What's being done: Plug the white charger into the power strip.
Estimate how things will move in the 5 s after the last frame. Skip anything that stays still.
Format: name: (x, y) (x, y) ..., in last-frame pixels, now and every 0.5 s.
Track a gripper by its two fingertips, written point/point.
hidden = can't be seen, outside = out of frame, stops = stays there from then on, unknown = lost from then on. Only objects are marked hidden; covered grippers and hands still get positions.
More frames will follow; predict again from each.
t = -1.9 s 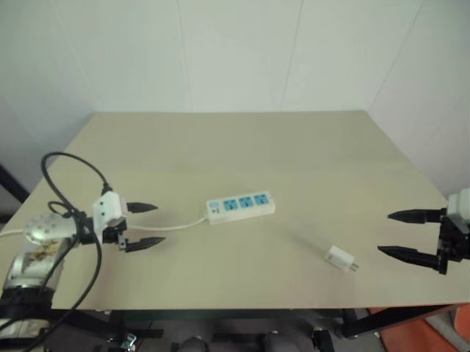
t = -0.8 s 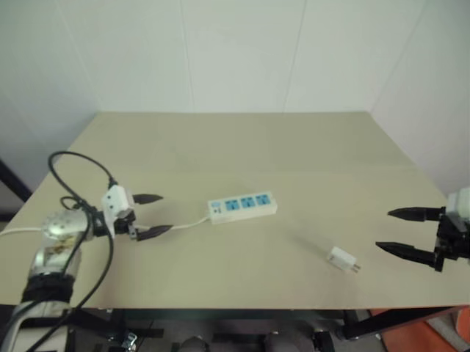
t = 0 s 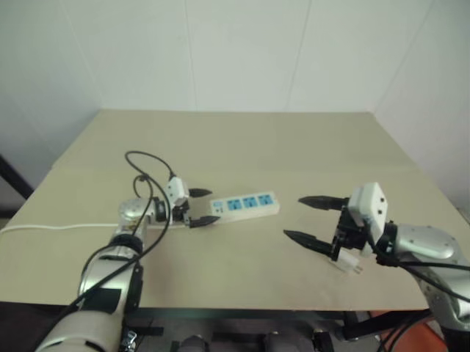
white power strip: (245, 208) (245, 207) (245, 207) (246, 208) (247, 209) (246, 210) (245, 210) (246, 209) (257, 228) (261, 240) (261, 242)
left gripper: (213, 192)/(221, 217) (222, 197)/(230, 221) (222, 201)/(230, 223) (226, 200)/(235, 224) (220, 200)/(229, 224) (220, 198)/(230, 222) (222, 202)/(231, 224) (222, 203)/(231, 222) (231, 215)/(235, 238) (235, 224)/(235, 249) (236, 227)/(236, 252)
right gripper: (297, 200)/(283, 231) (284, 206)/(271, 236) (282, 211)/(268, 241) (280, 216)/(267, 245) (281, 217)/(269, 247) (284, 219)/(271, 249) (285, 222)/(272, 252) (285, 223)/(272, 253) (308, 219)/(298, 249) (330, 232)/(320, 260) (340, 241)/(328, 265)

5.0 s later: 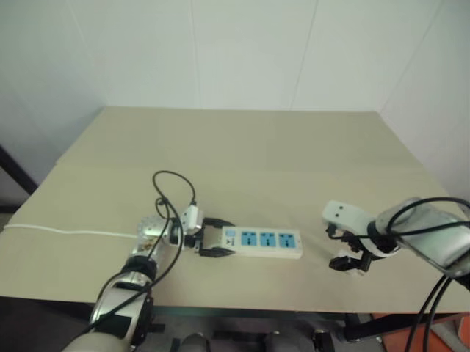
white power strip: (261, 242) (261, 242) (256, 244) (251, 247) (252, 248) (251, 246) (250, 246) stops
white charger: (352, 263) (353, 264) (320, 227) (279, 199) (258, 204) (243, 222) (240, 226) (237, 230) (235, 228) (236, 230) (235, 233)
left gripper: (236, 227)/(236, 252) (236, 227)/(235, 252) (231, 228)/(230, 253) (225, 230)/(224, 255) (225, 233)/(226, 259) (224, 232)/(226, 257) stops
right gripper: (340, 241)/(328, 265) (342, 250)/(333, 263) (317, 214)/(307, 228) (281, 186)/(273, 198) (259, 191)/(253, 202) (243, 209)/(238, 221) (241, 214)/(235, 226) (238, 219)/(233, 230) (236, 217)/(231, 229) (236, 219)/(231, 231) (236, 222)/(231, 235)

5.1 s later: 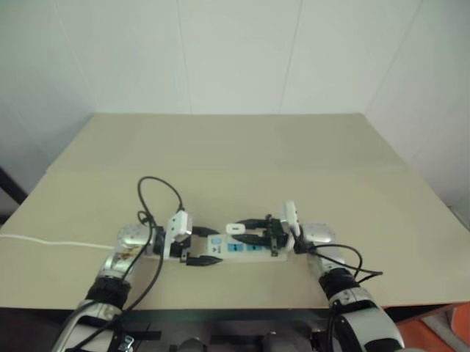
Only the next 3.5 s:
left gripper: (221, 233)/(223, 260) (220, 234)/(222, 260) (217, 235)/(220, 261) (216, 235)/(218, 261) (218, 234)/(220, 261) (223, 230)/(225, 260) (169, 218)/(169, 251) (150, 222)/(153, 255)
right gripper: (236, 223)/(231, 236) (234, 223)/(229, 236) (231, 224)/(228, 238) (230, 224)/(225, 238) (233, 222)/(230, 241) (241, 218)/(240, 245) (292, 202)/(292, 232) (338, 202)/(339, 234)

